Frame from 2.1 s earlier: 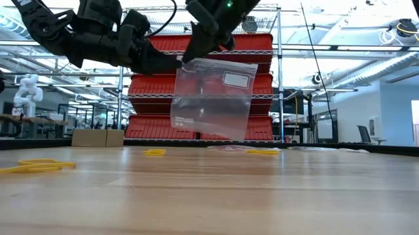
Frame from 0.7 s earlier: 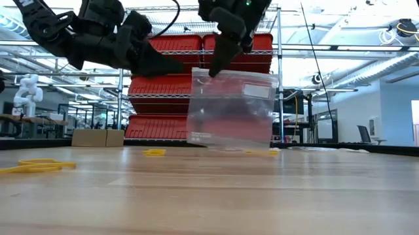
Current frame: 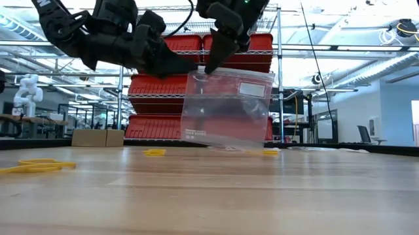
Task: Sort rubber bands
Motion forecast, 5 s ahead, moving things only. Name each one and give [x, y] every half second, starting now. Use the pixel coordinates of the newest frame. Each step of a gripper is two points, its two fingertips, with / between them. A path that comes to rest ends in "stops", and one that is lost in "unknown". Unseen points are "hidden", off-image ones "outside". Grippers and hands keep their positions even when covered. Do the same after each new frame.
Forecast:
clear zip bag with white label: [227, 108] [223, 106] [214, 104] [214, 104] [211, 103] [202, 101] [199, 105] [197, 109] [196, 110] stops
robot's left gripper: [197, 69]/[197, 68] [197, 65]/[197, 64] [197, 68]/[196, 66] [197, 69]/[197, 69] [196, 70]/[196, 70] [190, 66]/[190, 66] [189, 67]/[189, 67] [187, 73]/[187, 73] [186, 78]/[186, 78] stops
robot's right gripper: [207, 71]/[207, 71] [202, 68]/[202, 68] [196, 64]/[196, 64] [199, 65]/[199, 65] [208, 71]/[208, 71] [224, 80]/[224, 80] [243, 87]/[243, 87] [255, 85]/[256, 86] [257, 73]/[258, 74] [212, 67]/[212, 67] [203, 79]/[203, 79]

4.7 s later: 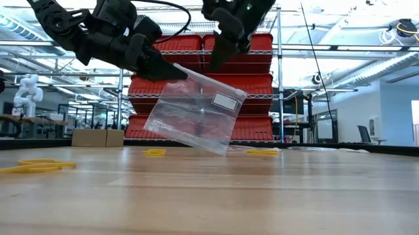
clear zip bag with white label: [196, 110] [192, 109] [189, 108] [188, 107] [189, 106] [188, 104] [188, 101] [189, 101] [184, 97] [177, 95] [177, 93]
robot's left gripper: [186, 77]/[186, 77] [186, 76]/[186, 76] [186, 76]/[186, 76] [186, 75]/[186, 75] [186, 74]/[186, 74] [186, 74]/[186, 74] [187, 68]/[187, 68] [187, 68]/[187, 68] [197, 66]/[197, 66] stops
robot's right gripper: [208, 70]/[208, 70] [203, 82]/[203, 82] [205, 84]/[205, 84] [201, 93]/[201, 93] [193, 90]/[193, 90] [185, 83]/[185, 83] [189, 87]/[190, 88] [182, 85]/[187, 90] [191, 79]/[195, 83] [198, 85]/[198, 85] [197, 68]/[197, 68]

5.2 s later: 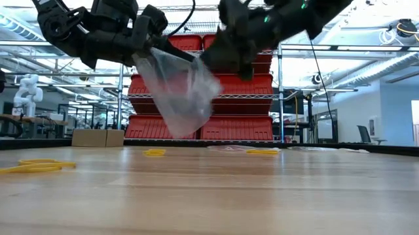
clear zip bag with white label: [178, 91] [200, 103] [213, 105] [209, 111] [206, 112] stops
robot's left gripper: [201, 65]/[201, 65] [200, 67]/[200, 67] [198, 73]/[198, 73] [196, 80]/[196, 80] [194, 82]/[194, 82] stops
robot's right gripper: [192, 65]/[192, 65] [200, 77]/[200, 77] [208, 73]/[209, 75] [232, 64]/[235, 70] [265, 83]/[267, 88] [292, 98]/[297, 104] [296, 113]/[300, 117] [285, 99]/[289, 105] [290, 118]/[294, 121] [294, 133]/[297, 134] [294, 133]/[296, 134]

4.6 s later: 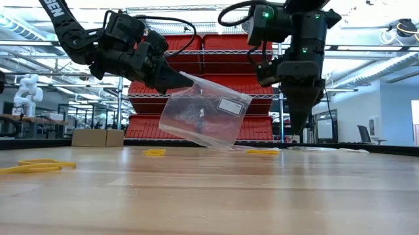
yellow rubber band: [263, 152] [263, 152] [263, 152] [263, 152] [263, 151] [249, 131] [231, 107] [214, 82] [211, 72] [211, 65] [212, 60]
robot's right gripper: [294, 133]/[297, 134] [294, 133]/[296, 134] [283, 134]/[286, 132] [259, 150]/[264, 145] [262, 163]/[265, 160] [268, 138]/[268, 138] [231, 74]/[231, 74] [212, 69]/[212, 69] [205, 81]/[205, 81] [205, 68]/[205, 68] [212, 53]/[212, 53]

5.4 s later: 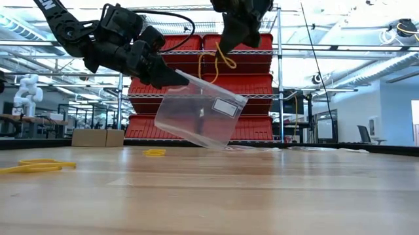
clear zip bag with white label: [201, 110] [200, 111] [202, 109] [204, 107] [204, 106] [203, 106] [202, 106] [204, 106] [199, 106] [190, 106] [190, 106]
yellow rubber band: [217, 63] [217, 63] [218, 65] [218, 67] [215, 71] [214, 73] [213, 76] [211, 70] [210, 76] [209, 91] [209, 88]
robot's left gripper: [187, 82]/[187, 82] [187, 83]/[187, 83] [187, 83]/[187, 83] [189, 76]/[189, 76] stops
robot's right gripper: [217, 57]/[217, 57] [217, 56]/[217, 56] [221, 57]/[221, 57] [217, 66]/[217, 66] [212, 71]/[212, 71] [210, 80]/[210, 80] [209, 78]/[209, 78] [204, 63]/[204, 63] [207, 75]/[207, 75] [204, 88]/[204, 88] [195, 78]/[195, 78]

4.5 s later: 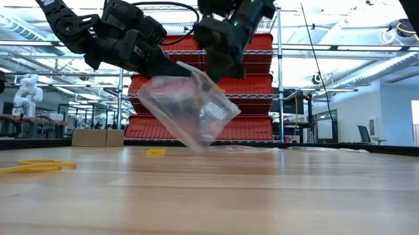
clear zip bag with white label: [190, 106] [190, 106] [190, 106] [201, 105] [205, 104] [204, 107] [204, 108] [202, 109] [203, 109] [203, 108] [200, 105]
yellow rubber band: [209, 91] [209, 88] [208, 85] [209, 87] [211, 88] [212, 92] [212, 95] stops
robot's right gripper: [204, 88]/[204, 88] [195, 78]/[195, 78] [195, 76]/[198, 81] [197, 60]/[201, 69] [223, 54]/[224, 60] [218, 42]/[220, 47] [205, 70]/[210, 73] [206, 81]/[211, 80] [213, 94]/[215, 93] [212, 68]/[212, 68] [209, 77]/[209, 77]

